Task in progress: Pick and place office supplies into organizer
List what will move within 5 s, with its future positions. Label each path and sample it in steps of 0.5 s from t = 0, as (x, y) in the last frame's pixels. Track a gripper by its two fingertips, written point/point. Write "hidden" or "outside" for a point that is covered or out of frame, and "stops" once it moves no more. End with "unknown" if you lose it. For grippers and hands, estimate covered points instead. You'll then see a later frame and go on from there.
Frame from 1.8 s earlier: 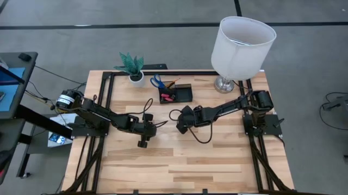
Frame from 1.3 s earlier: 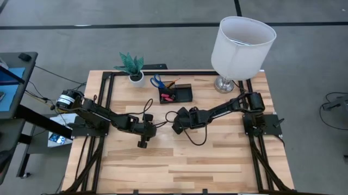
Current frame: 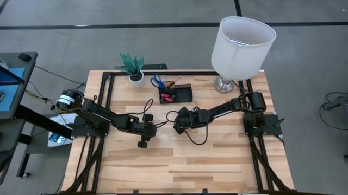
robot's left gripper: (155, 130)/(154, 136) (155, 130)/(154, 136) (155, 130)/(154, 136) (155, 130)/(154, 136) (155, 130)/(154, 136) (155, 130)/(154, 136) (155, 130)/(154, 136) (155, 130)/(154, 136) (155, 130)/(154, 136) (156, 127)/(156, 132) (149, 121)/(149, 127)
robot's right gripper: (183, 122)/(187, 118) (185, 119)/(185, 118) (185, 110)/(185, 110) (183, 97)/(183, 97) (182, 90)/(182, 90) (182, 89)/(183, 89) (180, 90)/(184, 88) (179, 90)/(185, 87) (180, 96)/(186, 92) (181, 98)/(186, 91) (187, 121)/(189, 112)

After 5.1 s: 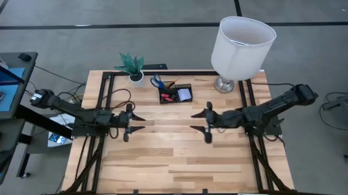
robot's left gripper: (146, 121)/(145, 127) (143, 122)/(142, 128) (143, 120)/(142, 126) (143, 120)/(142, 126) (143, 121)/(142, 127) (143, 123)/(142, 128) (140, 125)/(139, 130) (134, 121)/(132, 127) stops
robot's right gripper: (189, 126)/(190, 117) (204, 128)/(204, 121) (210, 129)/(208, 121) (221, 127)/(219, 119) (219, 124)/(218, 116) stops

